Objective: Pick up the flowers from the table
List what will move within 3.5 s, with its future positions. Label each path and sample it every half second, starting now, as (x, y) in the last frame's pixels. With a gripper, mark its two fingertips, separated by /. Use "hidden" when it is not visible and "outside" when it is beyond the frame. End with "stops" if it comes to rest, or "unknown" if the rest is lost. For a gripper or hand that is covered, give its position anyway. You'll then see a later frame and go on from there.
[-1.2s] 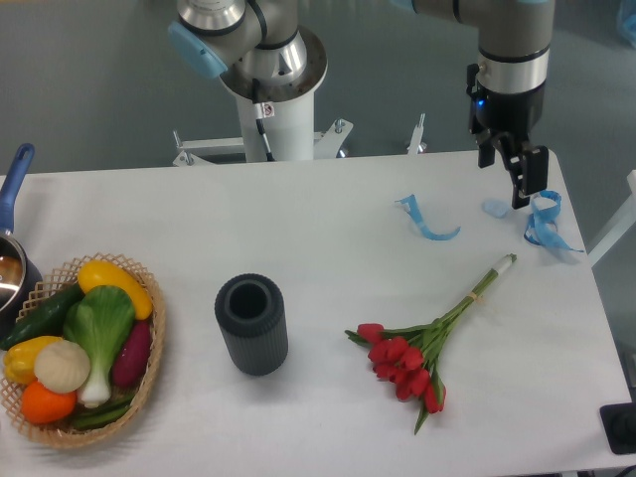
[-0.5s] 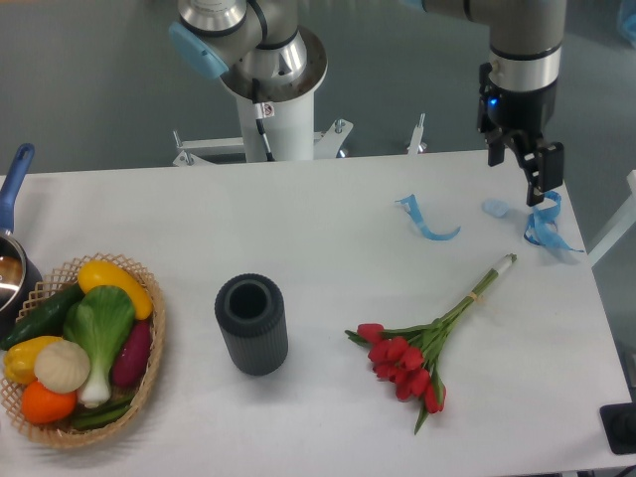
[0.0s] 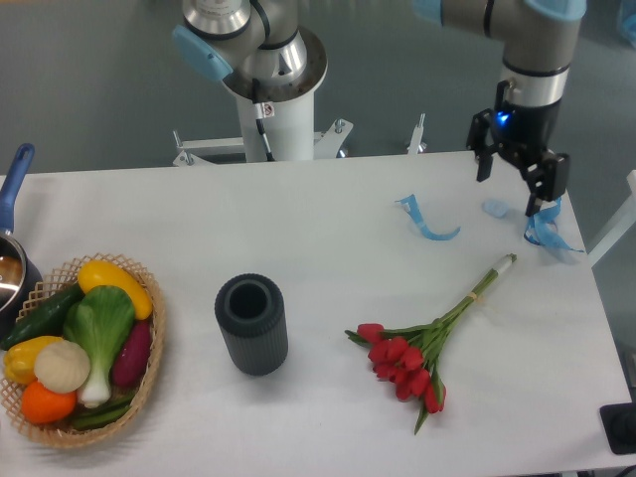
gripper: (535, 209)/(488, 179) (509, 234)/(459, 206) (499, 298)/(451, 265) (478, 320)/(437, 283) (468, 332)/(429, 296) (461, 334)/(431, 305) (456, 329)/(442, 317) (448, 333)/(442, 328)

